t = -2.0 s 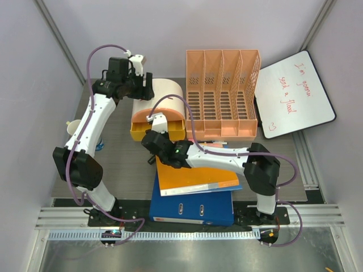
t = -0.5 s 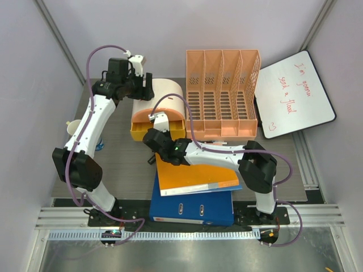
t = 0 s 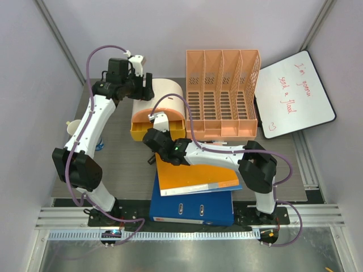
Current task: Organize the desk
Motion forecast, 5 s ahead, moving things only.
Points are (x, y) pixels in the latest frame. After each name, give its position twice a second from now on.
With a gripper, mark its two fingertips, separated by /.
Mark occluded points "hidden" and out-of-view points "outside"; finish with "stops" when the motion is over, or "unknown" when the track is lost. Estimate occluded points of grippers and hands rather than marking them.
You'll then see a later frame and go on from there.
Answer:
robot's left gripper: (140, 92)/(154, 95) (140, 92)/(154, 95) (140, 92)/(154, 95) (140, 92)/(154, 95) (140, 92)/(154, 95) (140, 92)/(154, 95) (138, 93)/(153, 96) (137, 83)/(152, 86) (141, 89)/(155, 91) stops
robot's right gripper: (155, 140)/(163, 138) (155, 139)/(163, 137) (156, 136)/(163, 134) (157, 135)/(162, 134) (158, 143)/(163, 142) (157, 147)/(163, 146) (158, 150)/(172, 145) (210, 135)/(224, 135) (205, 147)/(217, 146) (202, 146)/(212, 143) (203, 145)/(212, 143)

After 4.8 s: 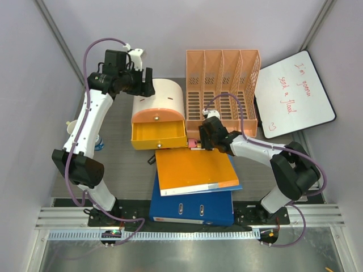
white marker: (202, 149) (202, 149) (201, 151) (198, 152) (197, 157) (197, 155) (195, 141) hidden hidden hidden hidden
robot's right gripper: (203, 143)/(212, 141) (205, 147)/(213, 145) (207, 148)/(214, 147) (203, 152)/(208, 151) (203, 158)/(207, 156) (205, 159)/(210, 158) (198, 132)/(203, 130) (167, 128)/(171, 126) (166, 131)/(175, 126) (207, 128)/(219, 125) (212, 147)/(223, 146)

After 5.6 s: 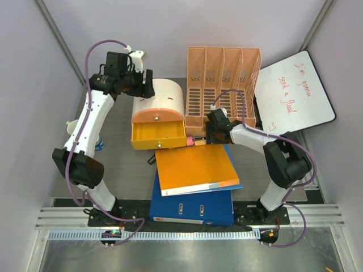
white marker with black cap: hidden hidden hidden hidden hidden (213, 140) hidden hidden hidden hidden (205, 143)
robot's right gripper: (210, 141)/(220, 141) (213, 138)/(222, 138) (200, 135)/(209, 134) (201, 140)/(210, 139) (213, 146)/(223, 145) (215, 144)/(224, 143) (210, 140)/(220, 138) (209, 138)/(217, 136) (209, 138)/(214, 137) (209, 140)/(209, 140) (206, 144)/(207, 143)

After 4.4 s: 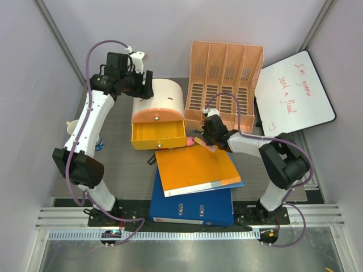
white marker with black cap: hidden (205, 143) hidden hidden hidden hidden (167, 134) stops
robot's right gripper: (209, 139)/(209, 139) (205, 143)/(208, 143) (210, 142)/(211, 142) (178, 126)/(179, 125) (163, 137)/(163, 135) (159, 134)/(160, 127) (202, 109)/(208, 103) (208, 139)/(215, 136) (207, 140)/(212, 136) (210, 131)/(215, 127) (207, 130)/(211, 126)

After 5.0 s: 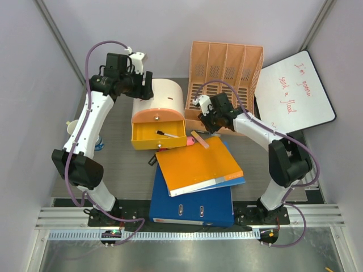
orange-pink highlighter: (200, 140) (200, 140) (200, 140) (200, 139) (201, 136) (200, 135) stops
robot's right gripper: (207, 129)/(211, 125) (206, 136)/(209, 132) (205, 136)/(209, 132) (205, 137)/(208, 133) (207, 135)/(209, 133) (207, 133)/(211, 128) (207, 136)/(212, 131) (207, 135)/(211, 131) (210, 137)/(214, 133) (211, 133)/(215, 129) (215, 128)/(219, 124)

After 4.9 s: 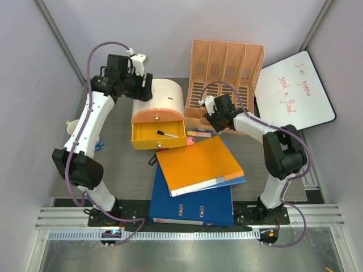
grey-blue pen: (205, 131) (205, 131) (205, 131) (206, 131) (206, 130) (209, 126) (212, 122) (200, 118) (168, 126) hidden (158, 138)
robot's right gripper: (215, 128)/(219, 124) (214, 129)/(218, 125) (213, 134)/(217, 131) (212, 132)/(217, 128) (214, 131)/(218, 128) (212, 133)/(216, 131) (216, 134)/(216, 134) (211, 123)/(212, 123) (181, 129)/(181, 128) (170, 128)/(170, 127) (168, 131)/(170, 123)

